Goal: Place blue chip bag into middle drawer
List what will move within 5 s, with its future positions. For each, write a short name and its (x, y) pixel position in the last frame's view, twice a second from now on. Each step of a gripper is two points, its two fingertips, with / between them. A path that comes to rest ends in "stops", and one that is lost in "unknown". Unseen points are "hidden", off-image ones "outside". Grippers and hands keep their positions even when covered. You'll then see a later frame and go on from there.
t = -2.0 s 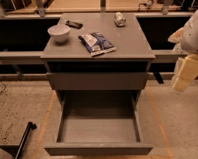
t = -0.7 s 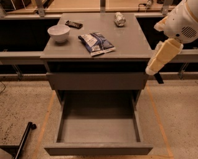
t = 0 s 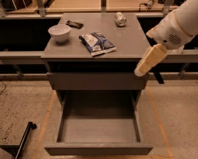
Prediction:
blue chip bag: (97, 44) (97, 44) (97, 44) (97, 44) (97, 44) (97, 44) (97, 44) (97, 44) (97, 43) (97, 41) (96, 39)
robot gripper: (138, 73)/(148, 34) (128, 69)/(139, 33) (118, 65)/(131, 33) (109, 60)/(123, 32) (101, 57)/(116, 30) (96, 55)/(113, 31) (95, 56)/(112, 33) (93, 55)/(111, 34) (92, 53)/(108, 35) (90, 51)/(105, 36) (91, 48)/(101, 38)

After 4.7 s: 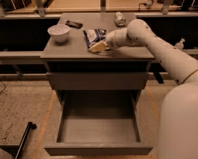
blue chip bag: (97, 40) (95, 39) (94, 36) (95, 35) (97, 42) (103, 54) (107, 61) (109, 66) (112, 78) (114, 91) (116, 104)
robot gripper: (90, 50)/(104, 36) (92, 46)/(100, 39) (93, 42)/(99, 37) (95, 42)/(100, 36) (97, 48)/(102, 42) (102, 60)/(107, 53) (105, 66)/(109, 60) (106, 71)/(111, 65) (109, 83)/(113, 77) (112, 95)/(115, 89) (114, 107)/(118, 102)

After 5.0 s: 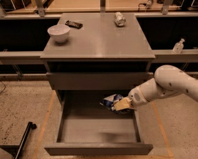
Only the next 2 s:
blue chip bag: (116, 104) (113, 108) (110, 112) (108, 120) (110, 125)
robot gripper: (114, 107)/(118, 102) (110, 111)/(114, 105) (106, 115)/(110, 109) (105, 122)/(109, 116) (106, 127)/(110, 121)

